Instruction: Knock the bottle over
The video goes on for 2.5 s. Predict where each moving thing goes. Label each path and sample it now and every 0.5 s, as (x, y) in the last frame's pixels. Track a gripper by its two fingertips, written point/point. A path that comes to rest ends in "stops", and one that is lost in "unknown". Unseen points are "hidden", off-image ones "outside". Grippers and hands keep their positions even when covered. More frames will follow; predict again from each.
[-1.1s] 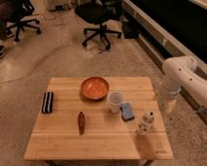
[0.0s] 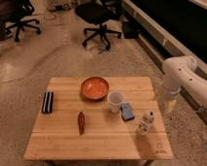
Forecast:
white plastic bottle with black cap: (146, 123) (146, 123) (146, 123) (145, 123) (142, 124) (138, 125)
robot's right gripper: (165, 113)/(151, 99) (165, 113)/(151, 99) (165, 113)/(151, 99) (162, 118)/(148, 104) (156, 126)/(141, 113) (146, 129)/(131, 116)

